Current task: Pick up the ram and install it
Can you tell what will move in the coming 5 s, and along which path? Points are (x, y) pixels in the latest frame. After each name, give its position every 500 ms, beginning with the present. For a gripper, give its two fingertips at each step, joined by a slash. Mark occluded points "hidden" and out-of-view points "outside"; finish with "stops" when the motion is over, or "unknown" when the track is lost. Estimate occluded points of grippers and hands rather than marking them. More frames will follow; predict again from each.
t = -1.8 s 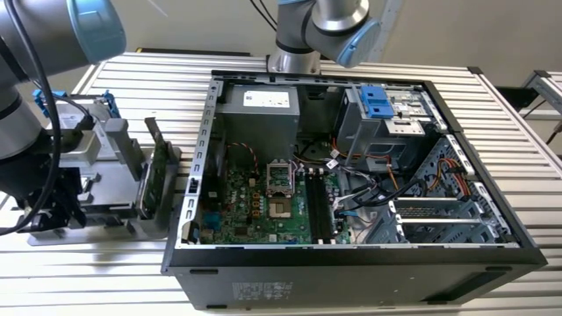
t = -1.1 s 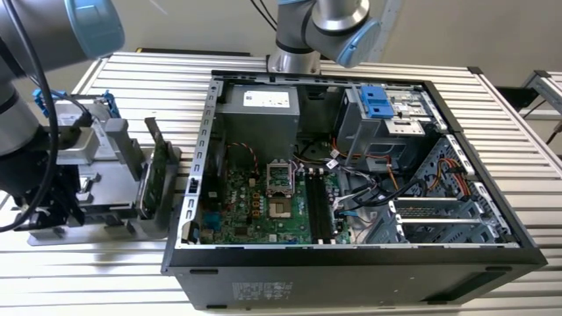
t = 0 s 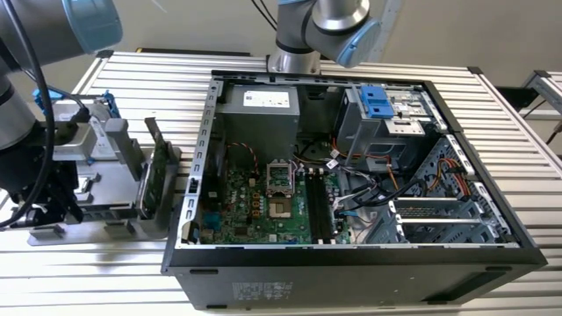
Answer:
RAM stick: (75, 215) (74, 215) (74, 214) (73, 213) (72, 212) (71, 211) (69, 210) (68, 208) (66, 207) stops
gripper: (77, 221)/(77, 221) (76, 220)/(76, 220) (76, 220)/(76, 220) (75, 219)/(75, 219) (74, 217)/(74, 217) (72, 216)/(72, 216) (71, 215)/(71, 215) (70, 213)/(70, 213) (68, 212)/(68, 212) stops

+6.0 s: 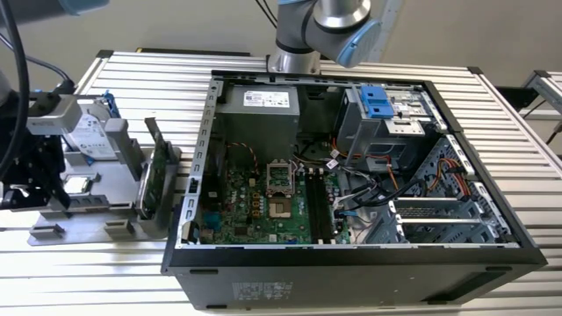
RAM stick: (61, 202) (60, 201) (59, 199) (58, 198) (56, 197) (55, 195) (54, 194) (53, 192) (52, 191) stops
gripper: (63, 207)/(63, 207) (62, 205)/(62, 205) (61, 204)/(61, 204) (60, 203)/(60, 203) (59, 202)/(59, 202) (57, 201)/(57, 201) (56, 199)/(56, 199) (55, 198)/(55, 198) (54, 197)/(54, 197) stops

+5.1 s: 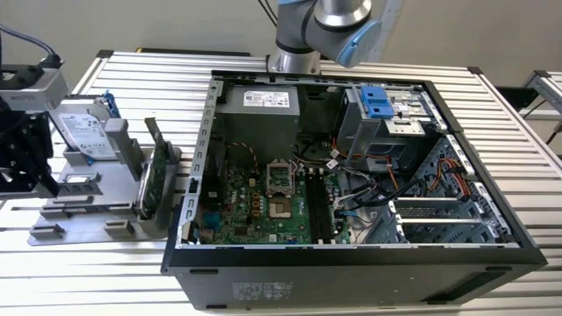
RAM stick: (49, 189) (48, 187) (47, 186) (46, 185) (45, 184) (45, 183) (44, 182) (43, 181) (43, 180) (41, 178) (39, 176)
gripper: (51, 194)/(51, 194) (50, 193)/(50, 193) (49, 192)/(49, 192) (48, 191)/(48, 191) (47, 190)/(47, 190) (46, 189)/(46, 189) (45, 188)/(45, 188) (44, 187)/(44, 187) (43, 186)/(43, 186) (41, 184)/(41, 184) (40, 182)/(40, 182)

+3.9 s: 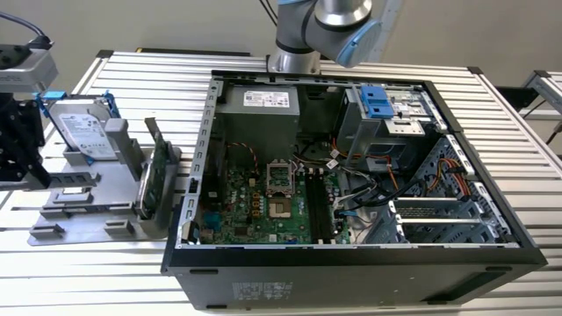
RAM stick: (43, 180) (42, 178) (40, 177) (38, 175) (36, 173) (33, 171) (31, 169) (30, 167) (28, 165) (26, 163) (24, 161)
gripper: (43, 186)/(43, 186) (42, 185)/(42, 185) (40, 183)/(40, 183) (38, 181)/(38, 181) (36, 179)/(36, 179) (34, 177)/(34, 177) (32, 175)/(32, 175) (30, 173)/(30, 173) (28, 172)/(28, 172) (26, 170)/(26, 170) (24, 168)/(24, 168)

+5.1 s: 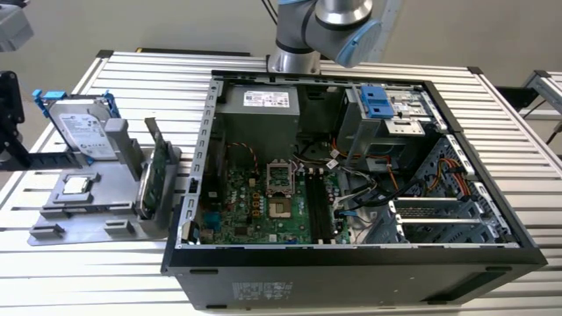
RAM stick: (24, 161) (21, 159) (19, 157) (17, 155) (14, 153) (12, 151) (10, 149) (7, 147) (5, 145) stops
gripper: (23, 167)/(23, 167) (21, 165)/(21, 165) (18, 163)/(18, 163) (15, 161)/(15, 161) (13, 159)/(13, 159) (11, 157)/(11, 157) (8, 155)/(8, 155) (6, 153)/(6, 153) (3, 151)/(3, 151) stops

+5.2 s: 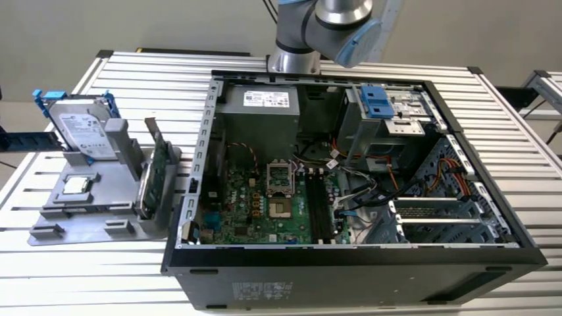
RAM stick: (3, 142) (5, 142) (8, 142) (12, 142) (16, 142) (20, 142) (25, 143) (29, 143) (34, 143) (38, 143) (43, 143)
gripper: (0, 148)/(0, 148) (1, 148)/(1, 148) (6, 148)/(6, 148) (11, 148)/(11, 148) (15, 148)/(15, 148) (20, 148)/(20, 148) (25, 148)/(25, 148) (29, 148)/(29, 148) (34, 149)/(34, 149) (39, 149)/(39, 149) (44, 149)/(44, 149)

